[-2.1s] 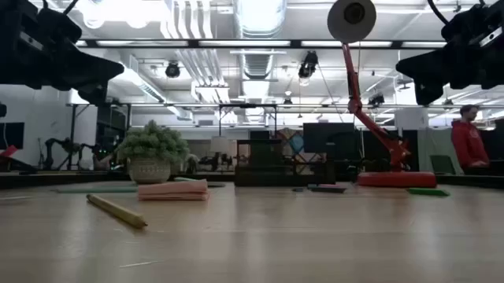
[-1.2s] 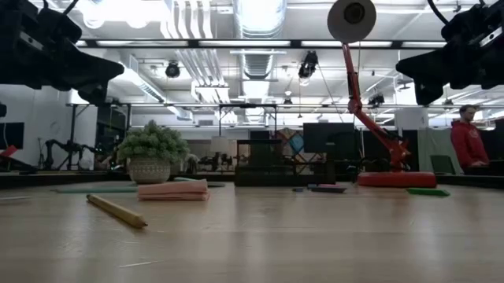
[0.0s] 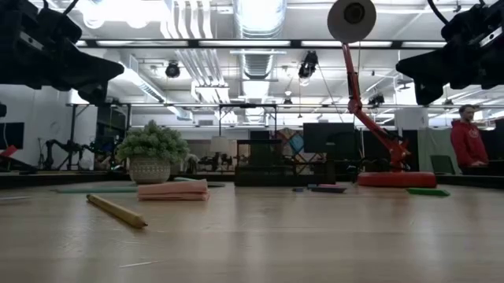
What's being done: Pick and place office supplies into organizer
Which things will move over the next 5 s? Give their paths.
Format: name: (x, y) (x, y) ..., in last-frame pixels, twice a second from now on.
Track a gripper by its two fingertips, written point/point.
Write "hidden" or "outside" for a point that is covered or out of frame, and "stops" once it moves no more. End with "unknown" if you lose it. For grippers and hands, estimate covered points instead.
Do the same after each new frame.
robot's left gripper: (119, 74)/(119, 74) (119, 74)/(119, 74) (119, 74)/(119, 74) (119, 74)/(119, 74) (120, 73)/(120, 73) (123, 66)/(123, 66) (130, 62)/(130, 62) (134, 51)/(134, 51) stops
robot's right gripper: (398, 68)/(398, 69) (398, 68)/(398, 69) (399, 68)/(398, 69) (398, 68)/(398, 68) (398, 58)/(397, 59) (398, 51)/(397, 52) (394, 52)/(393, 53) (394, 37)/(393, 39) (388, 30)/(383, 38) (380, 32)/(375, 41) (374, 49)/(371, 58)

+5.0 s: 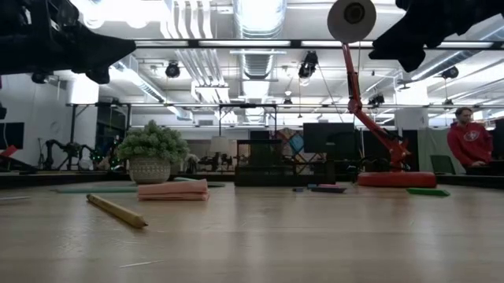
robot's right gripper: (374, 49)/(371, 58) (376, 61)/(374, 69) (383, 77)/(381, 85) (390, 104)/(391, 112) (400, 114)/(403, 122) (424, 128)/(429, 135) (440, 132)/(442, 136) (432, 140)/(433, 142) (426, 146)/(429, 148) (421, 152)/(426, 153) (417, 162)/(423, 163)

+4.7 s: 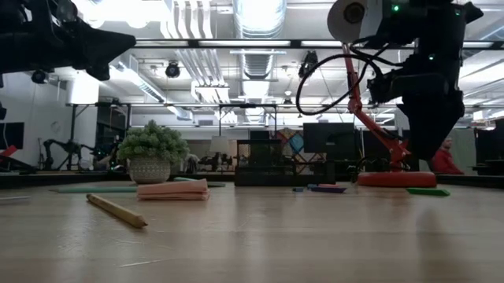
robot's right gripper: (423, 158)/(428, 158) (424, 173)/(429, 172) (427, 187)/(432, 184) (424, 189)/(430, 186) (428, 194)/(434, 191) (429, 194)/(434, 191) (430, 194)/(434, 192) (432, 193)/(434, 192) (432, 193)/(434, 192) (431, 190)/(432, 189) (427, 183)/(428, 182)

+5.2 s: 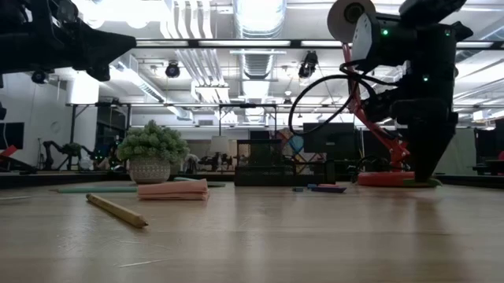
green highlighter: (421, 182) (402, 167) (366, 146) (330, 124) (304, 119) (286, 124) (269, 129) (255, 139) (254, 142) (253, 146) (250, 146)
robot's right gripper: (424, 180)/(425, 180) (403, 166)/(404, 166) (357, 131)/(358, 132) (327, 115)/(326, 115) (306, 115)/(306, 116) (286, 110)/(287, 110) (272, 131)/(273, 130) (258, 139)/(259, 138) (253, 147)/(254, 146) stops

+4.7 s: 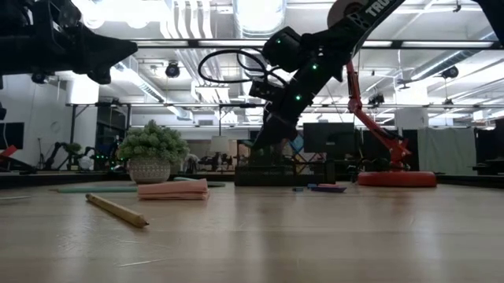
green highlighter: (252, 147) (249, 146) (247, 144) (246, 148) (247, 155) (242, 156) (243, 156) (246, 161) (250, 165) hidden hidden
robot's right gripper: (255, 147)/(255, 146) (252, 147)/(252, 145) (247, 144)/(248, 142) (244, 141)/(245, 140) (250, 155)/(250, 154) (249, 163)/(249, 162) (253, 167)/(253, 166) (253, 167)/(254, 166) (253, 167)/(253, 166) (250, 164)/(251, 161) (250, 158)/(252, 155)

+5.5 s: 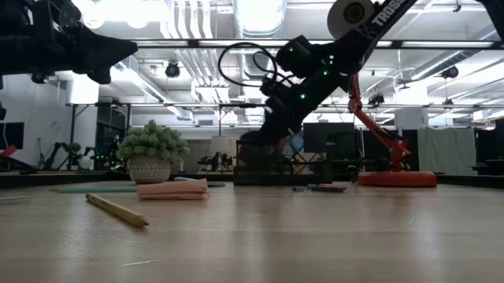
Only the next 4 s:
robot's right gripper: (254, 144)/(257, 145) (266, 144)/(271, 147) (296, 156)/(302, 159) (321, 165)/(329, 167) (320, 165)/(330, 167) (317, 161)/(329, 161) (327, 169)/(340, 169) (320, 168)/(333, 168) (319, 183)/(333, 183)

